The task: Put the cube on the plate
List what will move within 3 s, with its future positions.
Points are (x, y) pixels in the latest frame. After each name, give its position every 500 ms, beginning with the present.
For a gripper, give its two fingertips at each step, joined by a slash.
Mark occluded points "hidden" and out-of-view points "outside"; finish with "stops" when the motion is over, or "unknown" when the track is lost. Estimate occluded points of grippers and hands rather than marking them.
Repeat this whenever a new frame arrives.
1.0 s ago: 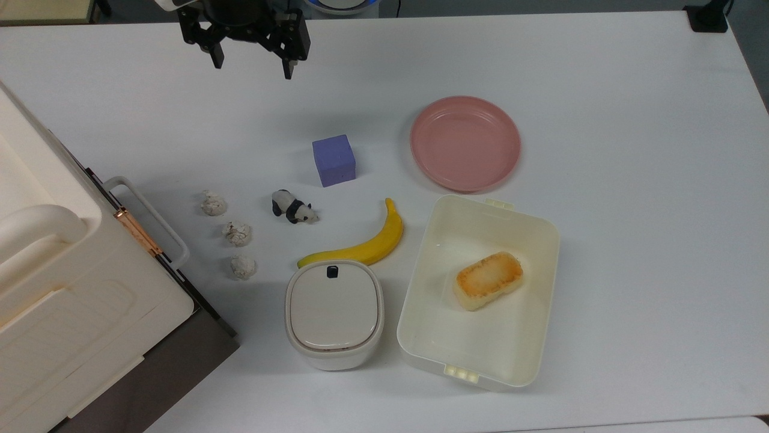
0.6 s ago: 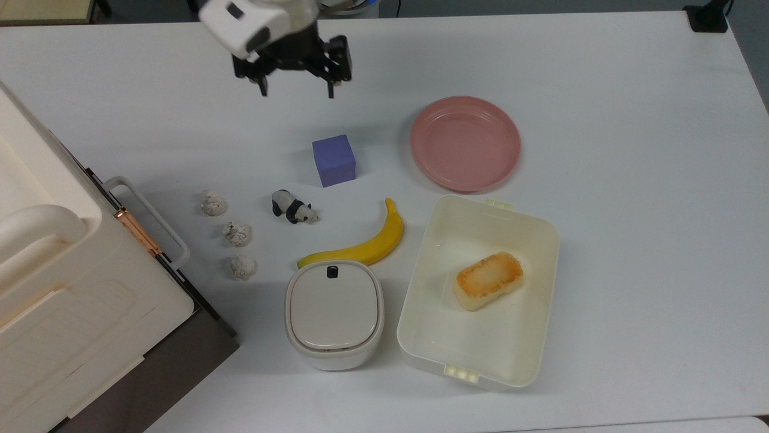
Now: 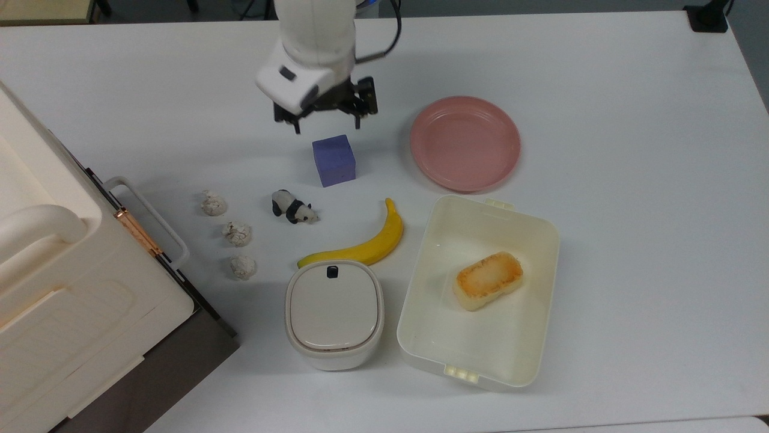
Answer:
purple cube: (334, 160) (334, 160) (348, 156) (417, 139) (476, 129) (475, 144) (475, 144)
gripper: (303, 128)/(357, 124) (316, 165)/(364, 158) (333, 162)/(363, 157) (404, 146)/(435, 144) (456, 129)/(497, 129) (427, 117)/(480, 122) (325, 89)/(386, 98)

